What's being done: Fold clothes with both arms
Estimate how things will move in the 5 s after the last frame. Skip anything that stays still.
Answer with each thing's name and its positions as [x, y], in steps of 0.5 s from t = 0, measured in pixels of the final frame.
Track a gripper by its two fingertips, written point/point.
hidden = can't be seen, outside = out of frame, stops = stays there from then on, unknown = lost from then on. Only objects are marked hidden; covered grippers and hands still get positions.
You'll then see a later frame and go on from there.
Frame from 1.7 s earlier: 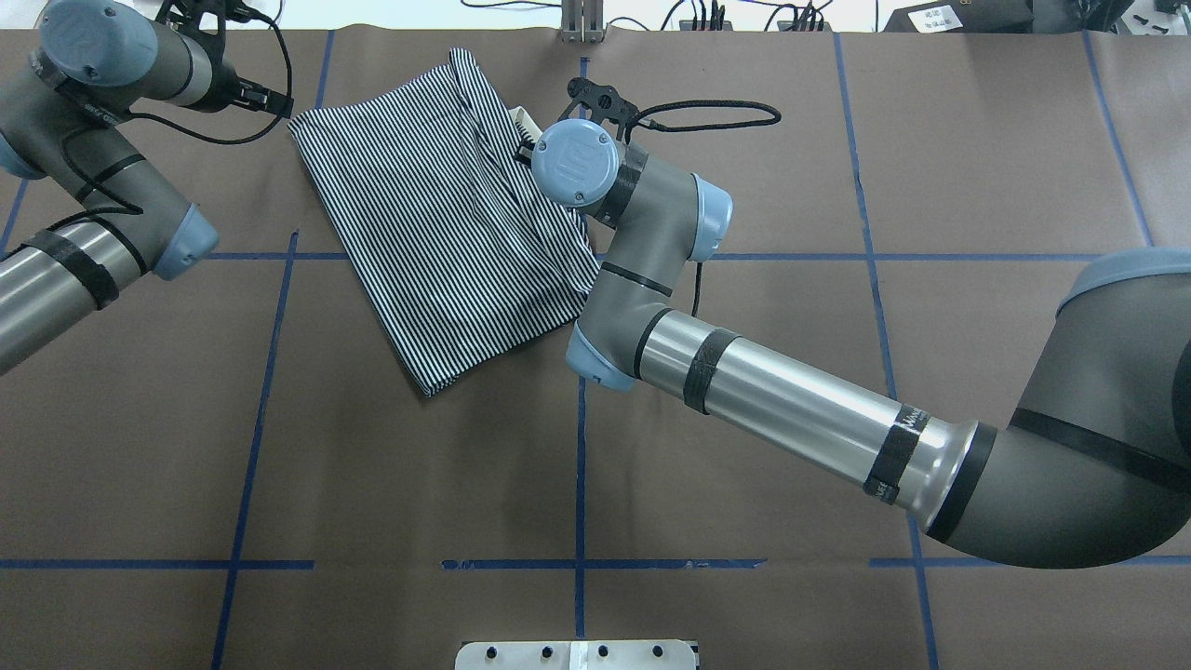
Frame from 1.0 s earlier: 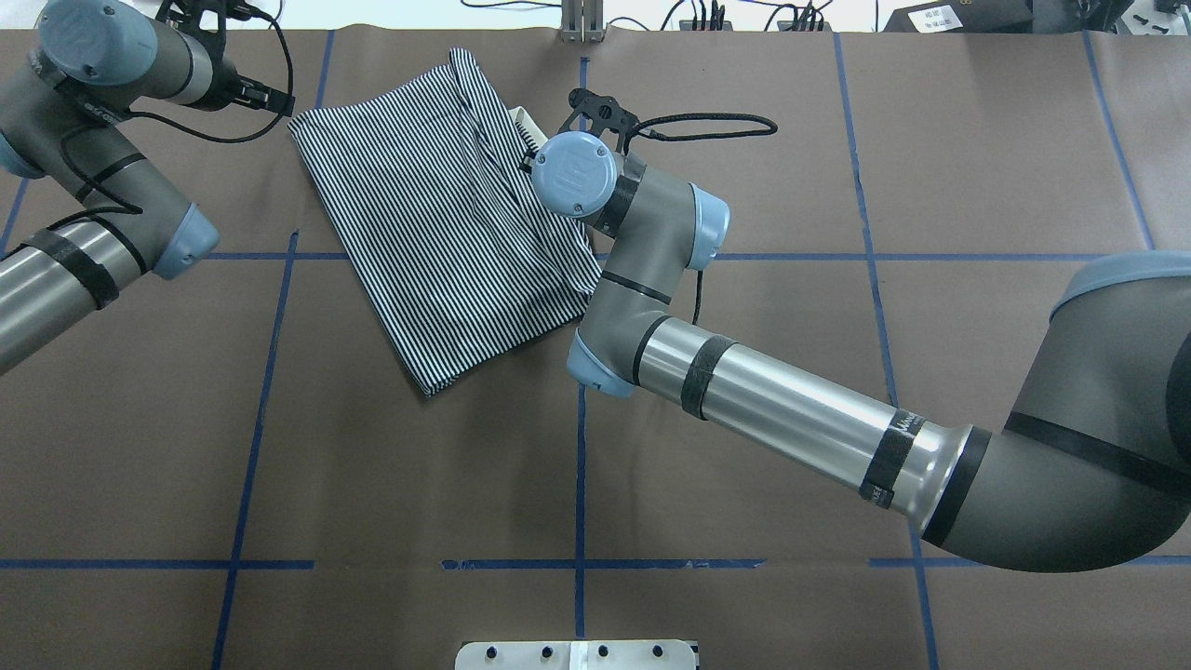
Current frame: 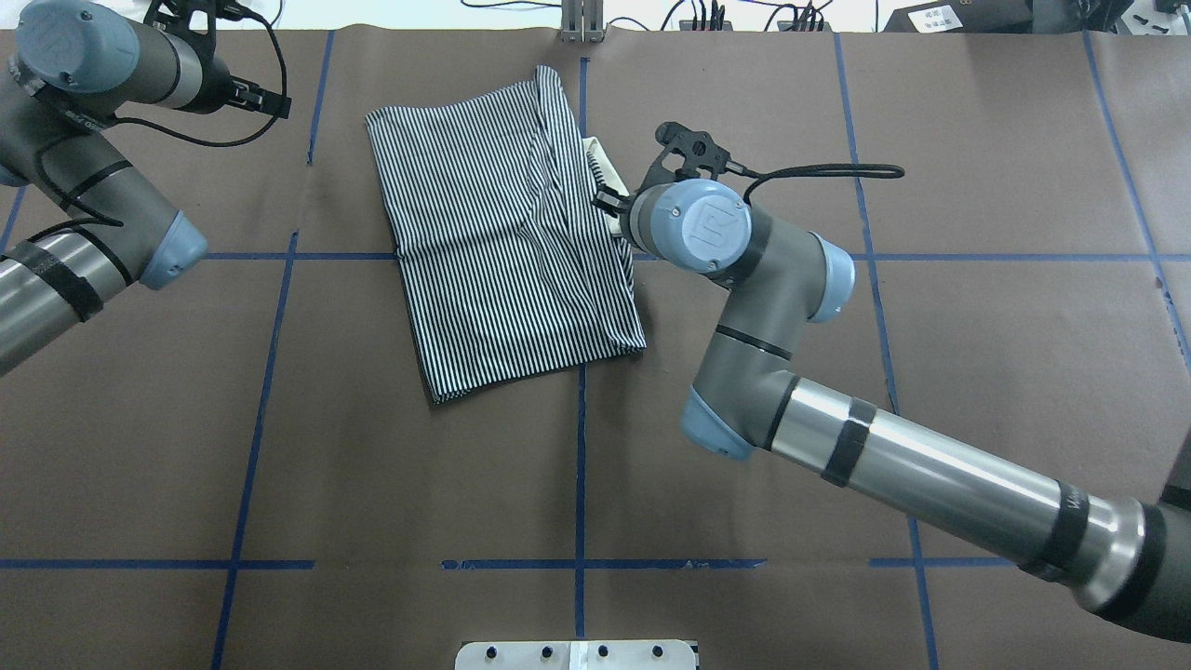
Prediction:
black and white striped shirt: [506, 236] [552, 257] [578, 269] stops
robot's left gripper: [221, 85]/[284, 107] [226, 86]/[289, 108] [235, 90]/[297, 113] [247, 103]/[308, 125] [328, 183]/[387, 189] [412, 329]/[471, 315] [455, 386]/[492, 373] [462, 389]/[496, 377] [463, 396]/[498, 384] [466, 402]/[500, 391] [472, 405]/[498, 396]
robot's right gripper: [626, 215]/[630, 217] [690, 265]/[693, 266] [711, 283]/[719, 286] [705, 285]/[753, 301] [735, 321]/[799, 334] stops

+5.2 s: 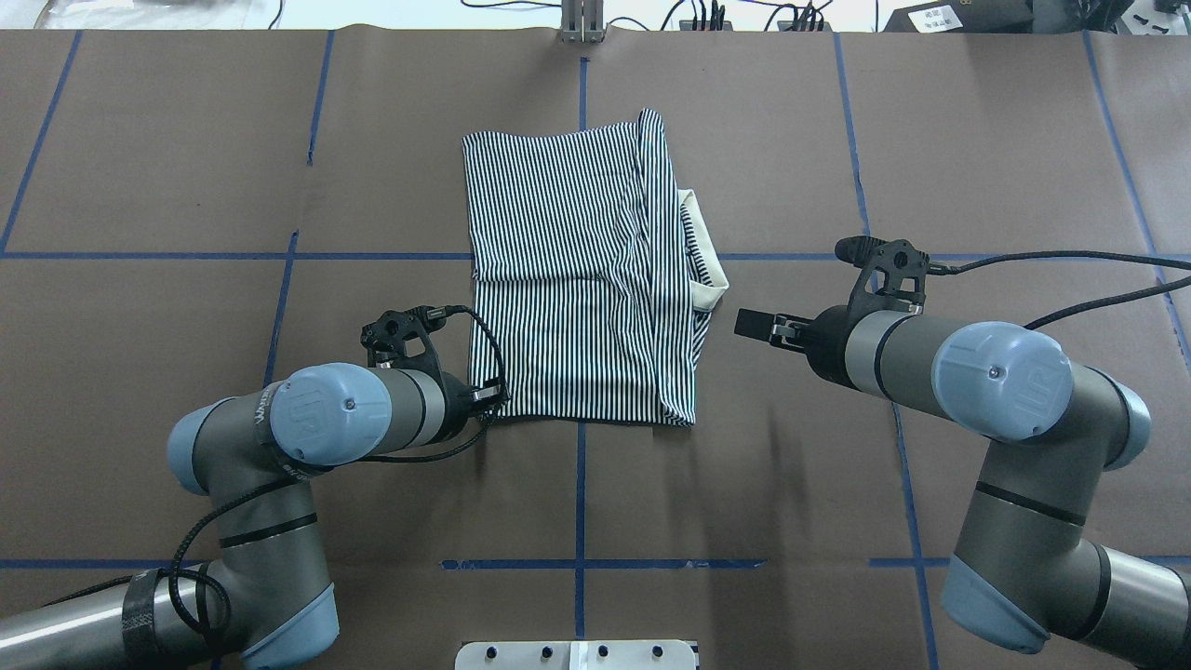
robot's left gripper: [475, 405]/[498, 397] [493, 400]/[495, 399] [500, 399]/[501, 398] stops
robot's right gripper: [740, 321]/[804, 336] [740, 322]/[803, 338] [685, 323]/[744, 353] [640, 338]/[693, 368] [628, 345]/[683, 375] [620, 347]/[670, 374] [623, 358]/[671, 383] [627, 373]/[675, 396] [630, 378]/[672, 398] [635, 382]/[662, 395] [639, 383]/[647, 387]

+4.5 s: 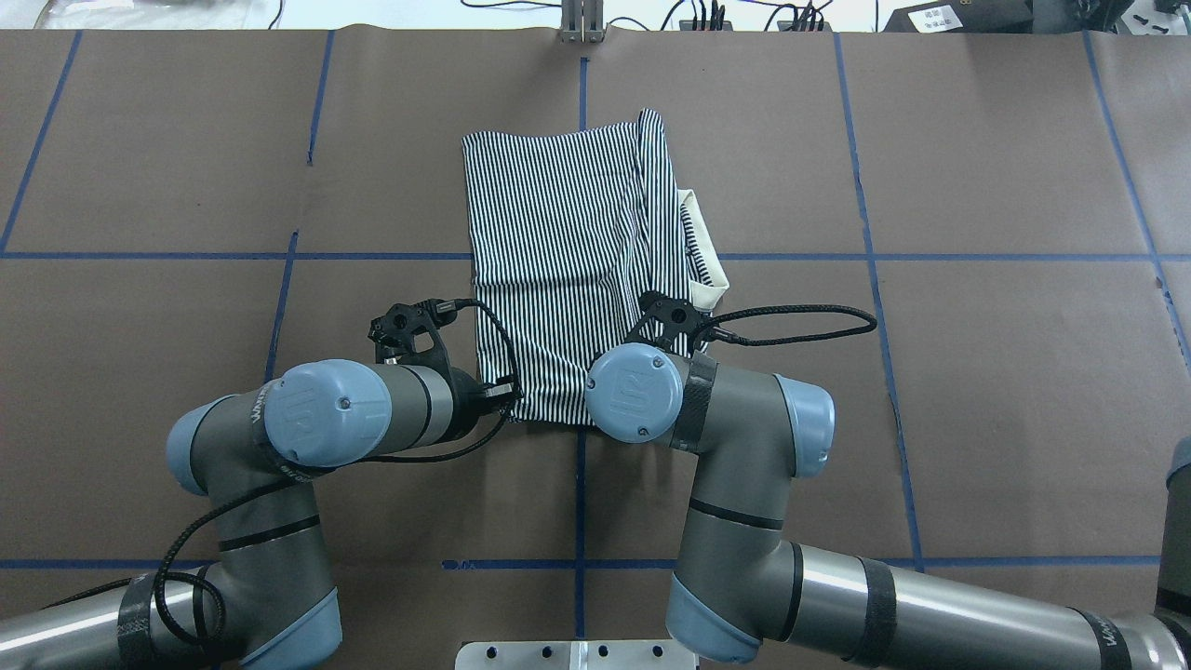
black and white striped shirt: [584, 272] [584, 274] [584, 277] [581, 303] [577, 333] [578, 322] [580, 310] [581, 302] stops
robot's left gripper: [503, 398]/[504, 397] [504, 398]/[506, 397] [505, 398]/[507, 398] [489, 418]/[491, 418] [474, 438]/[476, 438] [484, 386]/[486, 386] [477, 307]/[479, 307] [482, 250]/[484, 250] [477, 234]/[479, 233] [466, 228]/[488, 227] [411, 202]/[473, 208]
robot's right gripper: [635, 382]/[661, 395] [639, 383]/[647, 387] [640, 382]/[643, 383] [664, 398]/[668, 400] [668, 418]/[673, 420] [661, 340]/[664, 342] [643, 271]/[647, 273] [633, 252]/[636, 254] [634, 252]/[637, 254] [626, 241]/[639, 247] [584, 216]/[644, 235]

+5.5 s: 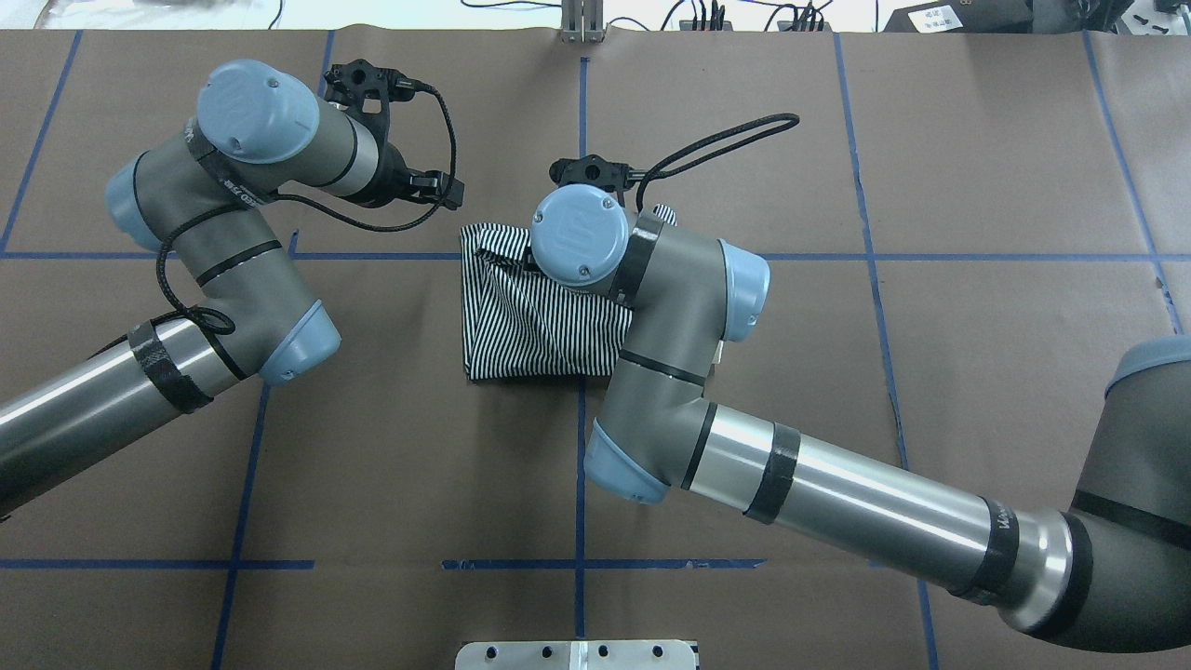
robot's left gripper: [390, 194]/[454, 202] [389, 194]/[452, 202] [389, 194]/[453, 202] [391, 193]/[454, 200] [397, 204]/[461, 207] [456, 255]/[521, 254] [475, 264]/[538, 262] [439, 223]/[501, 223] [380, 158]/[443, 163] [366, 138]/[433, 145] [186, 67]/[262, 96]
robot's right gripper: [557, 269]/[624, 274] [569, 294]/[634, 290] [593, 271]/[656, 265] [631, 197]/[693, 188] [630, 143]/[695, 138] [623, 138]/[690, 134] [628, 140]/[695, 137] [631, 143]/[698, 139] [631, 143]/[698, 140] [663, 151]/[732, 149] [849, 148]/[924, 132]

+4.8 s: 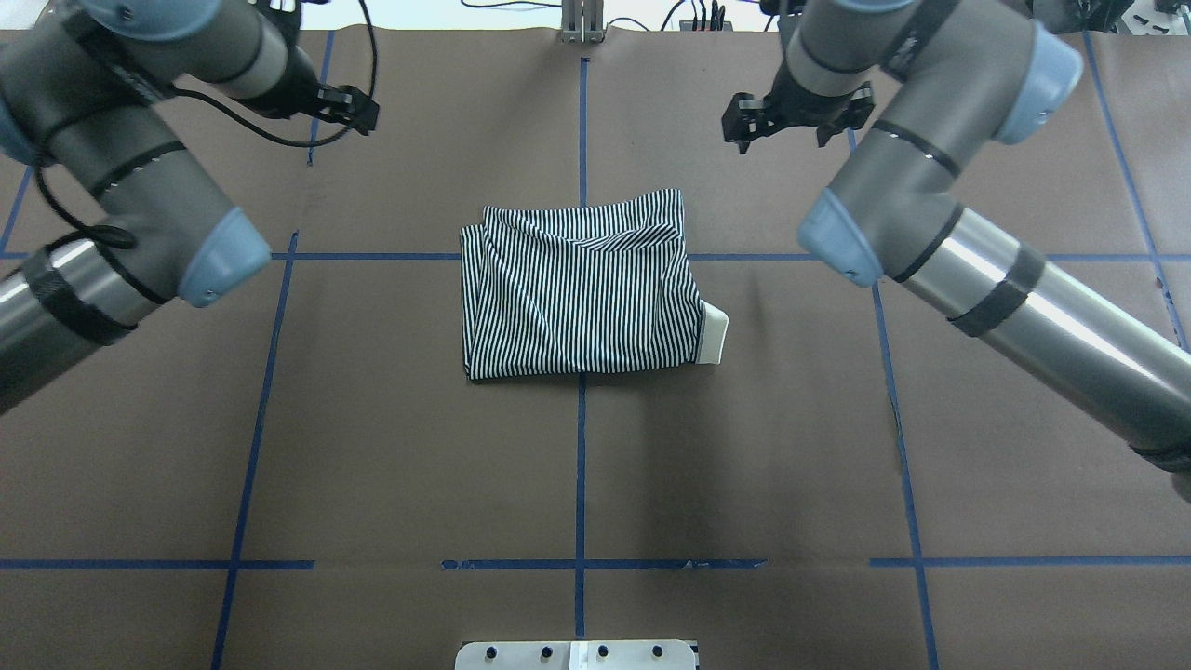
robot's left gripper: [284, 106]/[356, 124] [18, 15]/[99, 59] outside outside outside outside stops
robot's right gripper: [751, 147]/[823, 140] [1024, 166]/[1099, 140] outside outside outside outside outside outside outside outside outside

